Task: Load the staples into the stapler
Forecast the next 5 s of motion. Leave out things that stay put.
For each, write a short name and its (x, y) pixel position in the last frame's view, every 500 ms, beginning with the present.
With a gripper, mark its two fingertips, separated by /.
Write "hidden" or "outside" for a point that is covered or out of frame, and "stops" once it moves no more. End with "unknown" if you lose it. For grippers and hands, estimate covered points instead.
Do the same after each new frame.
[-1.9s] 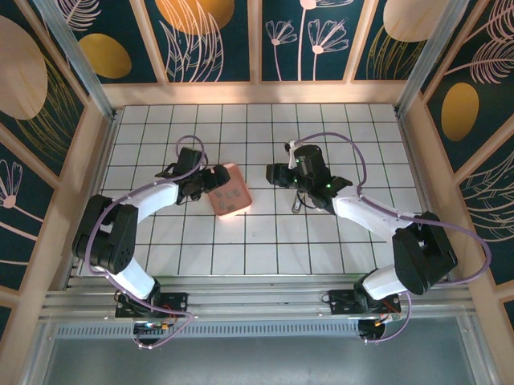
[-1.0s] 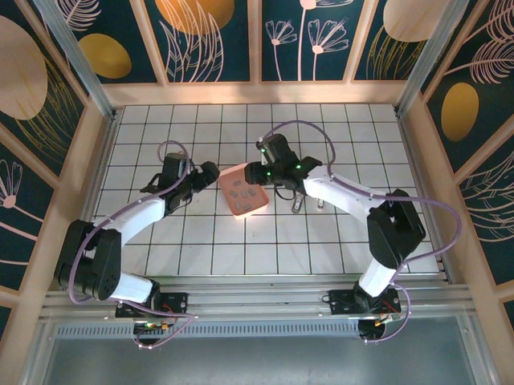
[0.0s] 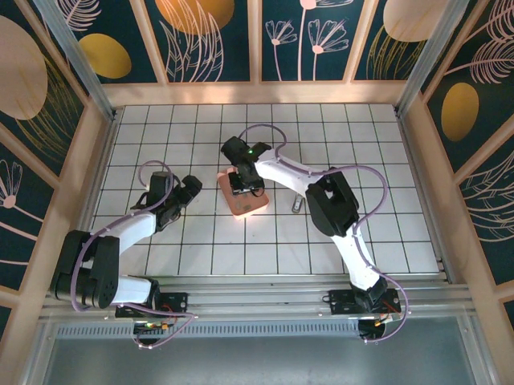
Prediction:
robot's left gripper: (180, 203)/(196, 184) (179, 204)/(195, 185) (179, 204)/(195, 185) (179, 202)/(196, 184) (179, 202)/(196, 184) (179, 200)/(196, 183) (171, 167)/(195, 161) (188, 151)/(211, 159) (191, 161)/(213, 170) stops
robot's right gripper: (239, 192)/(247, 190) (241, 196)/(247, 194) (242, 197)/(248, 196) (238, 190)/(246, 189) (240, 190)/(247, 189) (241, 190)/(245, 189) (244, 185)/(248, 185) (259, 195)/(264, 195) (276, 236)/(281, 236) (283, 232)/(287, 233) (286, 232)/(294, 232)

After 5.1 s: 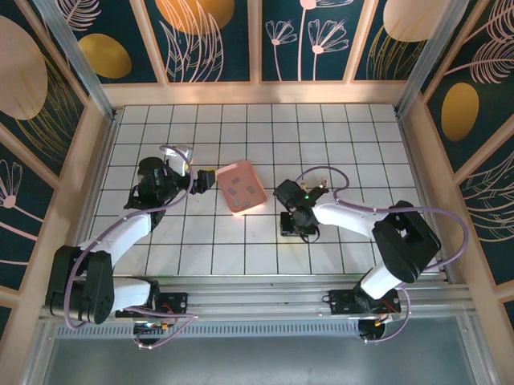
robot's right gripper: (287, 232)/(295, 233) (281, 225)/(290, 225) (280, 229)/(289, 228) (279, 230)/(287, 229) (281, 231)/(287, 230) (284, 228)/(288, 228) (301, 203)/(305, 204) (300, 199)/(304, 200) (326, 197)/(331, 198) (325, 199)/(329, 200) (321, 197)/(326, 198)

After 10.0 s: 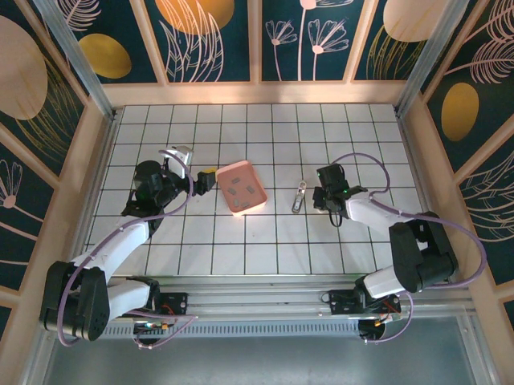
robot's right gripper: (321, 198)/(326, 199) (322, 201)/(326, 201) (318, 210)/(322, 211) (314, 230)/(318, 231) (312, 230)/(321, 232) (312, 229)/(321, 232) (314, 232)/(320, 234) (315, 233)/(320, 234) (315, 233)/(320, 234) (317, 225)/(321, 226) (326, 211)/(329, 212)

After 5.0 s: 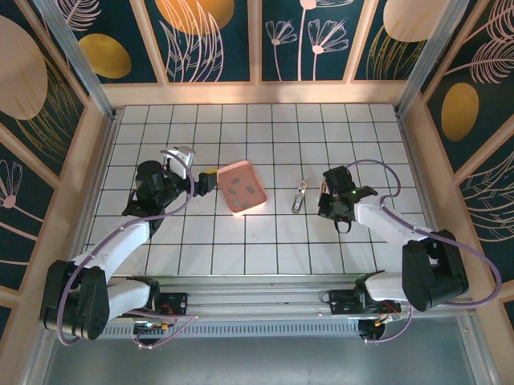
robot's right gripper: (326, 210)/(329, 212) (327, 195)/(331, 196) (324, 198)/(328, 198) stops

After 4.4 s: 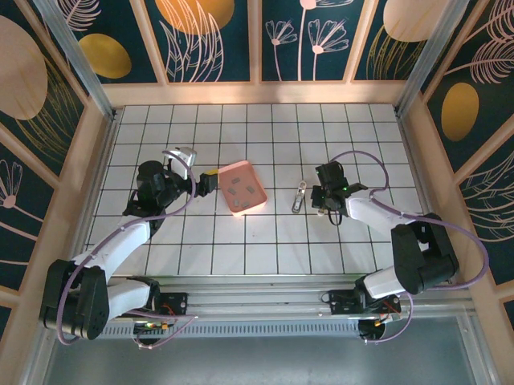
robot's left gripper: (196, 158)/(217, 170) (196, 158)/(217, 170) (196, 158)/(217, 170) (197, 159)/(217, 171) (197, 159)/(217, 171) (197, 158)/(217, 170) (197, 158)/(217, 170) (197, 158)/(217, 170) (197, 158)/(217, 170) (194, 157)/(215, 168) (182, 157)/(207, 160)
robot's right gripper: (319, 198)/(323, 198) (320, 199)/(324, 199) (321, 200)/(324, 200) (321, 201)/(325, 202) (321, 203)/(325, 204) (321, 203)/(325, 204) (320, 204)/(326, 205) (324, 198)/(331, 200) (310, 195)/(317, 197) (277, 186)/(285, 187) (245, 186)/(253, 185)

